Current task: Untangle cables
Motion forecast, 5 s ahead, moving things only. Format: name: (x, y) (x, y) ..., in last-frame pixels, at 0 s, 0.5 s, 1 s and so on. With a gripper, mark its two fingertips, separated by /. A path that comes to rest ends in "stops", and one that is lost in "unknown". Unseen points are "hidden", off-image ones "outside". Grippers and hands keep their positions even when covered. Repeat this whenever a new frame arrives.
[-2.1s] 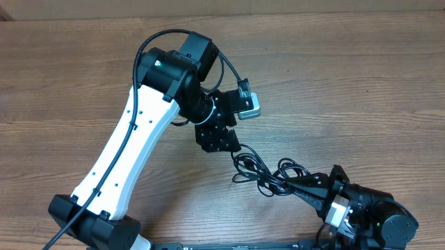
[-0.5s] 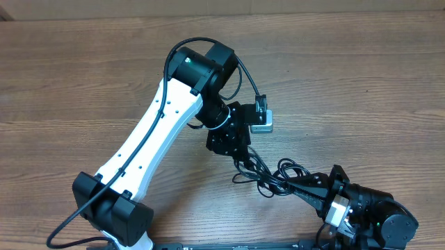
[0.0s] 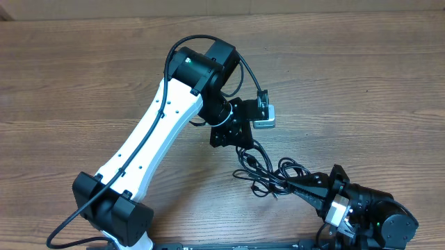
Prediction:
tangled black cables: (269, 172) (269, 160) (269, 145) (266, 156) (266, 164) (266, 173) stops
robot's left gripper: (251, 146)/(251, 146) (247, 120)/(248, 120) (226, 94)/(226, 94) (202, 93)/(220, 84) (208, 95)/(230, 97) (238, 114)/(247, 141) (242, 122)/(248, 153) (246, 131)/(249, 160) (246, 137)/(247, 155) (250, 145)/(251, 158) (251, 151)/(251, 151)

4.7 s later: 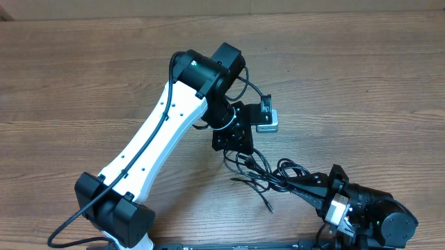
tangled black cables: (265, 174) (263, 172) (260, 165) (259, 151) (257, 141) (254, 140) (256, 156) (256, 176) (253, 171) (253, 160) (261, 145)
robot's left gripper: (251, 150)/(251, 152) (251, 149)/(251, 149) (247, 126)/(247, 126) (236, 107)/(236, 107) (217, 90)/(217, 90) (211, 84)/(212, 84) (177, 91)/(180, 88) (152, 106)/(181, 82) (158, 110)/(194, 102) (165, 104)/(201, 100) (165, 103)/(201, 99)
robot's right gripper: (286, 181)/(286, 181) (286, 181)/(286, 181) (287, 180)/(287, 180) (288, 175)/(288, 175) (288, 177)/(288, 177) (288, 176)/(288, 176) (287, 179)/(287, 179) (286, 181)/(286, 181) (287, 180)/(287, 179) (301, 143)/(301, 143) (296, 132)/(296, 132)

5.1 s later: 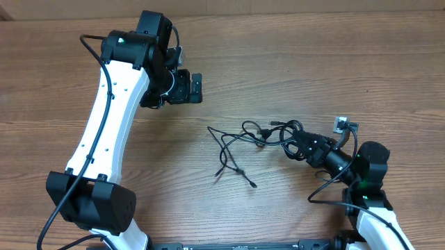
tangled black cables: (263, 142) (256, 154) (250, 164) (250, 167) (250, 168) (255, 155) (263, 133) (270, 115) stops
robot's left gripper: (165, 103)/(201, 99) (165, 103)/(201, 99) (165, 103)/(201, 99) (165, 103)/(201, 99) (165, 103)/(201, 99) (165, 103)/(201, 99) (165, 103)/(201, 99) (168, 91)/(203, 88) (218, 93)/(245, 101) (246, 93)/(266, 115) (269, 99)/(277, 129)
robot's right gripper: (295, 134)/(295, 134) (292, 140)/(292, 140) (283, 152)/(283, 152) (282, 154)/(282, 154) (282, 157)/(282, 157) (282, 156)/(282, 156) (293, 127)/(293, 127) (304, 101)/(304, 101) stops

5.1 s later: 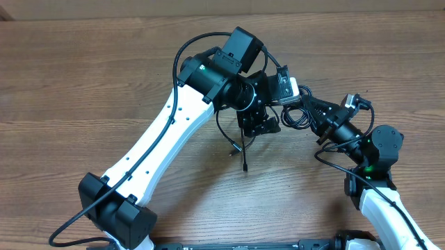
tangled black cables: (271, 118) (271, 118) (269, 119) (267, 121) (262, 119) (256, 115) (252, 111) (259, 116) (266, 123) (263, 131) (263, 144)
robot's left gripper: (270, 99)/(277, 130) (272, 97)/(279, 127) (273, 99)/(277, 119) (276, 110)/(276, 110) (279, 111)/(279, 112) (255, 93)/(256, 94) (259, 95)/(259, 95) (266, 100)/(266, 101) (276, 108)/(276, 108) (265, 88)/(276, 122) (257, 81)/(269, 114)
robot's right gripper: (303, 100)/(303, 100) (302, 100)/(302, 100) (300, 101)/(300, 101) (300, 101)/(300, 101) (304, 96)/(298, 104) (304, 95)/(298, 104) (297, 106)/(297, 104) (293, 119)/(296, 104) (293, 112)/(293, 112) (286, 129)/(286, 129) (283, 139)/(283, 138)

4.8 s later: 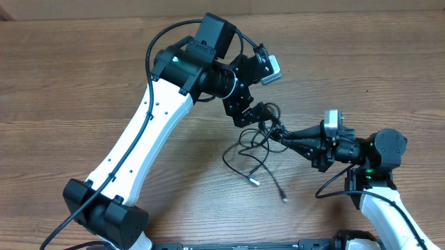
tangled black cables: (261, 142) (266, 147) (270, 136) (274, 128) (275, 127) (275, 127) (275, 127) (275, 127) (275, 126) (261, 111) (259, 119)
robot's left gripper: (258, 82)/(270, 116) (256, 86)/(268, 118) (251, 93)/(259, 124) (268, 81)/(268, 117) (265, 71)/(271, 106) (262, 71)/(272, 102) (272, 81)/(276, 99) (273, 86)/(275, 93) (274, 90)/(274, 90) (256, 80)/(256, 80) (245, 94)/(245, 94)
robot's right gripper: (283, 139)/(283, 137) (283, 139)/(283, 139) (288, 131)/(288, 131) (299, 118)/(299, 118) (300, 116)/(300, 116) (300, 116)/(300, 116) (300, 116)/(300, 116) (300, 116)/(300, 116) (300, 116)/(300, 116) (293, 136)/(308, 95) (290, 130)/(302, 96)

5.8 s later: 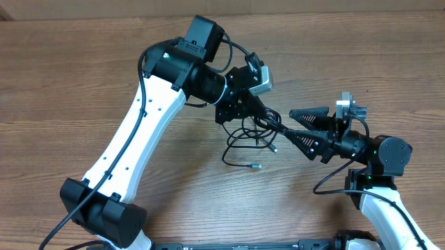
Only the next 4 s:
tangled black cables: (256, 132) (258, 132) (258, 134) (258, 135) (259, 133) (260, 131) (261, 128) (257, 126) (253, 123)
robot's left gripper: (264, 112)/(264, 112) (268, 110)/(268, 110) (269, 109)/(269, 109) (270, 108)/(270, 108) (268, 102)/(268, 102) (260, 91)/(260, 91) (249, 85)/(249, 85) (243, 82)/(243, 82) (245, 85)/(245, 85)
robot's right gripper: (287, 131)/(291, 113) (285, 133)/(286, 124) (285, 132)/(285, 132) (284, 135)/(284, 135) (284, 135)/(284, 135) (284, 135)/(284, 135) (284, 135)/(284, 135) (284, 135)/(284, 135) (284, 147)/(284, 126)

